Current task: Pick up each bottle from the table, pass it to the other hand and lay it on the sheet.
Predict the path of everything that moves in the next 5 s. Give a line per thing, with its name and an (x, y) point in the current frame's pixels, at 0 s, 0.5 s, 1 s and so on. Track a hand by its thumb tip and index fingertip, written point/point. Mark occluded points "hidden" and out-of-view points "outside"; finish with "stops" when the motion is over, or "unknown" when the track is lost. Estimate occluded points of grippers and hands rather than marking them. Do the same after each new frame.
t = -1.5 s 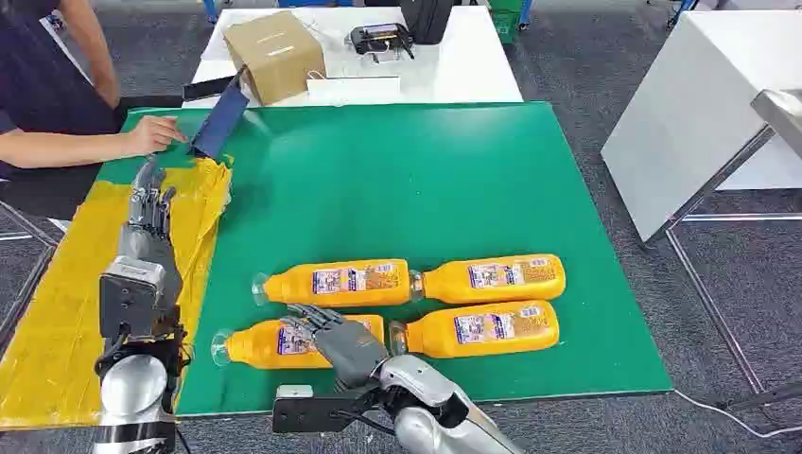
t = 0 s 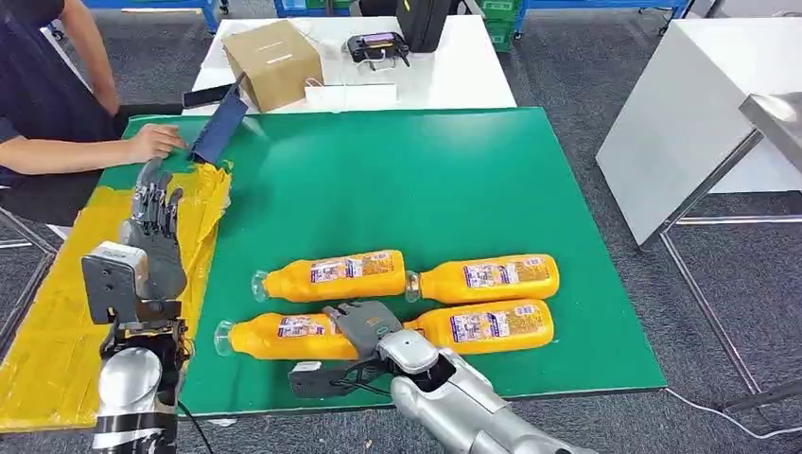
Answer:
orange juice bottle: (305, 336) (312, 288) (319, 240) (307, 209) (256, 222) (179, 292) (196, 299) (207, 304) (217, 312) (219, 314) (197, 293)
left robot hand: (125, 228)/(153, 161) (137, 254)/(163, 182) (149, 279)/(173, 204) (189, 312)/(202, 225) (253, 346)/(241, 239) (245, 336)/(209, 230) (238, 326)/(194, 229) (247, 331)/(210, 249) (259, 341)/(223, 256) (262, 342)/(226, 257) (237, 320)/(218, 244)
right robot hand: (336, 364)/(325, 310) (338, 340)/(343, 276) (340, 315)/(362, 241) (331, 301)/(361, 217) (297, 314)/(318, 224) (246, 369)/(247, 281) (254, 374)/(252, 293) (262, 374)/(259, 295) (275, 374)/(268, 292) (278, 374)/(269, 291) (316, 327)/(315, 251)

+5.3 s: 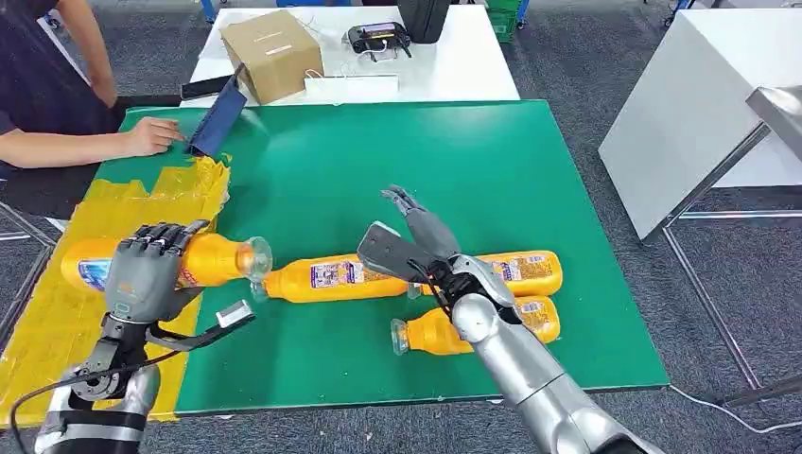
orange juice bottle: (163, 263) (153, 263) (169, 278) (140, 293) (140, 289) (143, 290) (157, 319) (177, 360) (186, 380) (180, 364) (155, 335)
orange juice bottle: (332, 280) (332, 280) (332, 280) (332, 280) (332, 280) (335, 278) (347, 272) (347, 274) (345, 282) (338, 274) (304, 232)
left robot hand: (200, 287)/(205, 223) (194, 283)/(182, 218) (204, 301)/(202, 238) (188, 305)/(177, 252) (181, 299)/(170, 249) (177, 293)/(172, 245) (188, 291)/(210, 250) (216, 313)/(249, 271) (227, 309)/(271, 254) (227, 298)/(273, 239) (203, 297)/(241, 217)
right robot hand: (373, 257)/(383, 192) (382, 251)/(395, 192) (382, 251)/(395, 193) (353, 251)/(368, 193) (342, 286)/(345, 221) (341, 314)/(331, 245) (371, 315)/(356, 250) (364, 311)/(366, 242) (366, 320)/(364, 259) (362, 315)/(363, 253) (341, 290)/(347, 220)
human hand on the left: (174, 120)/(187, 138) (175, 119)/(187, 137) (175, 119)/(187, 137) (175, 120)/(187, 138) (175, 122)/(187, 139) (162, 129)/(174, 145) (106, 165)/(118, 181) (105, 248)/(116, 265) (149, 290)/(164, 309) (135, 291)/(144, 311) (131, 272)/(142, 287)

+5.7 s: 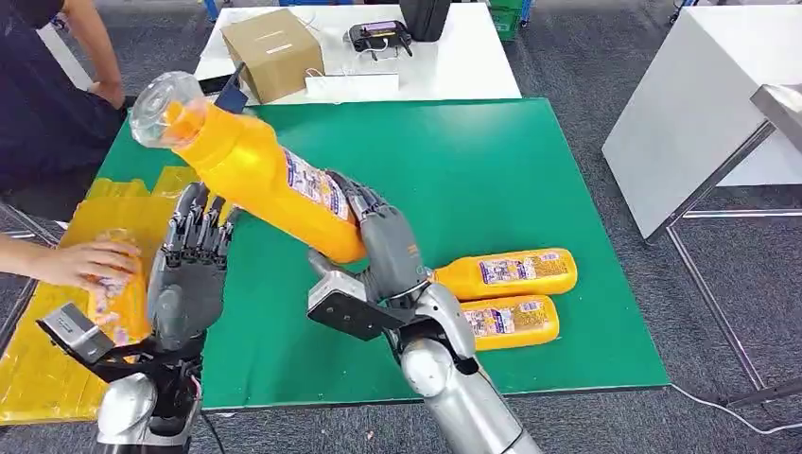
orange juice bottle: (119, 295) (114, 185) (112, 141) (136, 131) (141, 133) (149, 133) (167, 129) stops
orange juice bottle: (257, 173) (199, 217) (162, 273) (159, 287) (180, 290) (210, 291) (154, 309) (170, 304) (173, 300) (175, 292) (177, 291)
left robot hand: (169, 295)/(195, 187) (220, 304)/(189, 204) (231, 314)/(187, 197) (224, 323)/(194, 224) (235, 326)/(200, 247) (232, 317)/(216, 252) (183, 328)/(182, 273) (192, 327)/(198, 270) (203, 324)/(197, 253) (215, 300)/(190, 234) (228, 284)/(194, 214)
right robot hand: (312, 255)/(326, 174) (282, 289)/(284, 203) (245, 338)/(241, 251) (243, 347)/(236, 264) (263, 341)/(267, 255) (334, 300)/(358, 201) (364, 307)/(380, 208) (379, 316)/(383, 221) (391, 324)/(390, 233) (404, 343)/(402, 255) (416, 372)/(413, 286)
human hand on the left: (125, 245)/(140, 253) (94, 166)/(112, 176) (100, 145)/(121, 156) (125, 143)/(152, 163) (134, 155)/(149, 171) (144, 158)/(162, 177) (158, 161)/(177, 171) (148, 168)/(164, 182) (147, 168)/(162, 180) (143, 168)/(159, 180) (132, 179)/(146, 193)

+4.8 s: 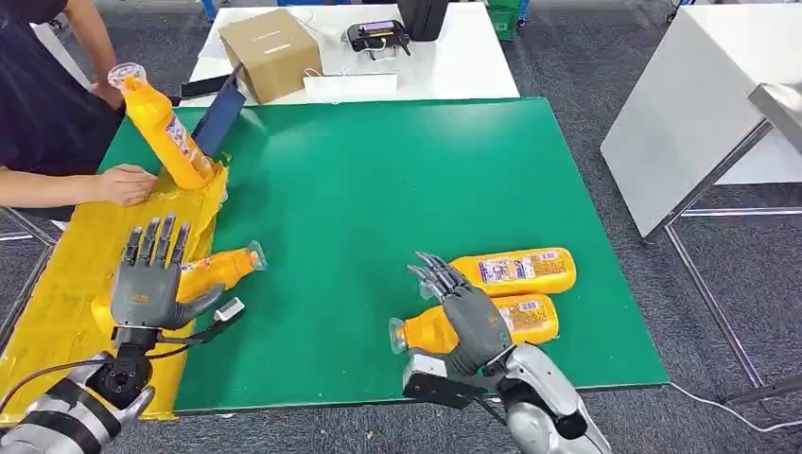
orange juice bottle: (175, 287) (182, 296) (156, 274) (83, 204) (100, 133) (119, 133) (120, 133) (124, 133) (131, 136) (125, 142) (122, 140)
orange juice bottle: (477, 326) (477, 326) (477, 326) (477, 326) (477, 326) (477, 326) (474, 327) (470, 330) (479, 337) (458, 326) (414, 270)
left robot hand: (222, 287)/(187, 223) (224, 278)/(186, 204) (187, 239)/(154, 189) (137, 246)/(152, 180) (121, 278)/(172, 176) (113, 263)/(169, 160) (115, 264)/(174, 159) (131, 251)/(193, 151) (154, 232)/(214, 141) (172, 237)/(226, 155) (222, 262)/(241, 175)
right robot hand: (411, 354)/(409, 267) (421, 386)/(417, 300) (430, 390)/(425, 305) (452, 371)/(457, 284) (481, 355)/(496, 271) (498, 355)/(513, 288) (492, 367)/(503, 301) (489, 362)/(489, 301) (503, 362)/(497, 309) (485, 357)/(476, 304) (435, 321)/(443, 260)
human hand on the left: (140, 168)/(157, 179) (103, 249)/(121, 258) (77, 288)/(83, 309) (73, 214)/(84, 243) (105, 155)/(122, 176) (89, 129)/(100, 148) (95, 167)/(88, 185) (98, 169)/(92, 188) (105, 168)/(98, 185) (97, 175)/(93, 191) (95, 174)/(90, 190)

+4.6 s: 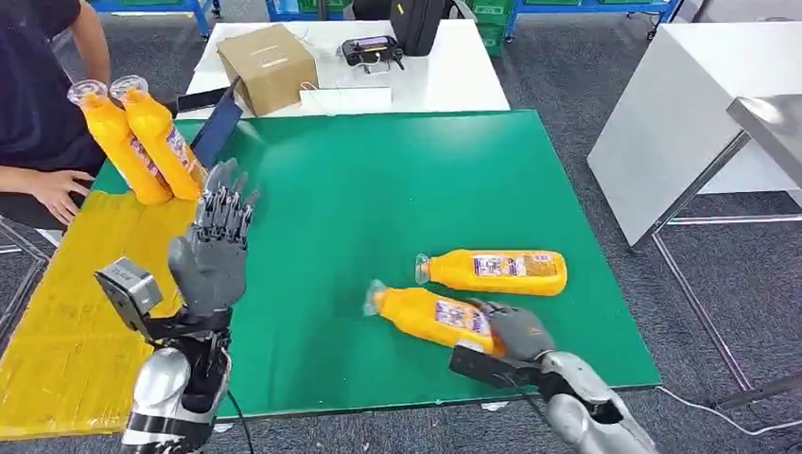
orange juice bottle: (449, 321) (401, 252) (340, 213) (264, 232) (218, 259) (212, 263) (225, 251) (193, 288) (186, 296) (189, 289) (194, 283)
left robot hand: (177, 241)/(228, 162) (238, 269)/(245, 180) (285, 287)/(256, 197) (291, 289)/(249, 199) (272, 288)/(236, 200) (269, 290)/(233, 225) (267, 270)/(212, 221) (229, 304)/(210, 253) (219, 312)/(211, 260) (222, 308)/(215, 256) (240, 294)/(241, 241)
right robot hand: (476, 355)/(466, 301) (421, 309)/(435, 245) (364, 283)/(387, 210) (306, 301)/(316, 224) (270, 324)/(267, 245) (266, 324)/(257, 246) (302, 321)/(303, 244) (405, 300)/(410, 229) (441, 295)/(445, 223) (458, 287)/(464, 220) (491, 268)/(503, 209)

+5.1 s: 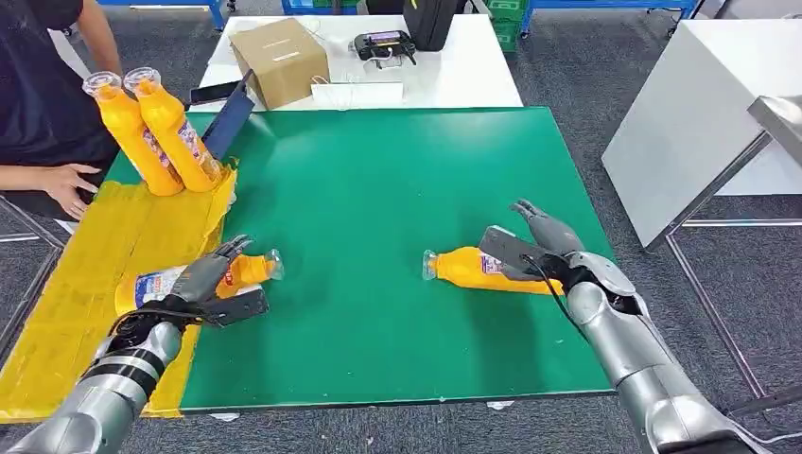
orange juice bottle: (175, 130) (175, 130) (175, 130) (175, 130) (175, 130) (172, 131) (158, 135) stops
orange juice bottle: (134, 134) (134, 134) (134, 134) (134, 134) (134, 134) (130, 135) (116, 140) (118, 135) stops
orange juice bottle: (195, 282) (195, 282) (159, 273) (82, 230) (29, 166) (83, 141) stops
orange juice bottle: (501, 271) (501, 271) (504, 272) (513, 275) (523, 277) (505, 272) (421, 247) (299, 235) (246, 236) (237, 255) (253, 265)
left robot hand: (244, 291)/(247, 237) (244, 273)/(248, 228) (242, 271)/(255, 224) (240, 268)/(259, 221) (238, 265)/(259, 218) (227, 257)/(262, 214) (202, 245)/(252, 211) (239, 262)/(258, 190) (276, 279)/(267, 181) (279, 291)/(262, 214) (294, 303)/(279, 228)
right robot hand: (499, 263)/(511, 207) (506, 272)/(516, 209) (509, 292)/(504, 232) (532, 306)/(518, 246) (554, 313)/(537, 255) (535, 309)/(528, 254) (449, 297)/(453, 240) (338, 301)/(347, 228) (281, 316)/(298, 235) (276, 327)/(290, 248) (278, 333)/(292, 244)
human hand on the left: (100, 169)/(99, 189) (89, 214)/(81, 225) (99, 236)/(89, 255) (58, 205)/(55, 234) (38, 153)/(58, 195) (82, 167)/(98, 189) (63, 164)/(63, 183) (80, 174)/(75, 193) (86, 177)/(81, 195) stops
human hand on the right: (105, 87)/(119, 103) (107, 85)/(120, 102) (106, 83)/(119, 100) (106, 83)/(119, 99) (106, 84)/(119, 100) (99, 87)/(112, 104) (87, 90)/(101, 106) (90, 86)/(104, 102) stops

